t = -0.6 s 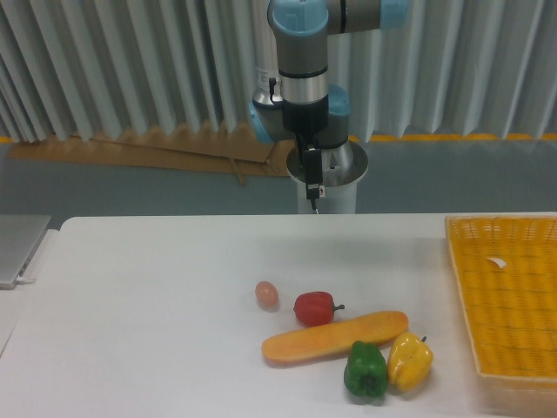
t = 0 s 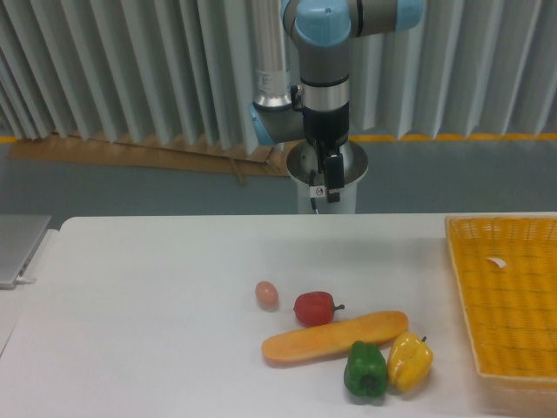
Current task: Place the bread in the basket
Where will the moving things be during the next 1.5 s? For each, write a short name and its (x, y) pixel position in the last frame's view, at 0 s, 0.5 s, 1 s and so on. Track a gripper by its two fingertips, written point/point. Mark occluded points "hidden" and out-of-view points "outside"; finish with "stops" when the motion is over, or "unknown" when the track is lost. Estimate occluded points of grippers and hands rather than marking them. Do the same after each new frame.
black robot gripper: (334, 202)/(333, 196) (335, 202)/(334, 196) (338, 216)/(337, 209) (347, 230)/(346, 222)

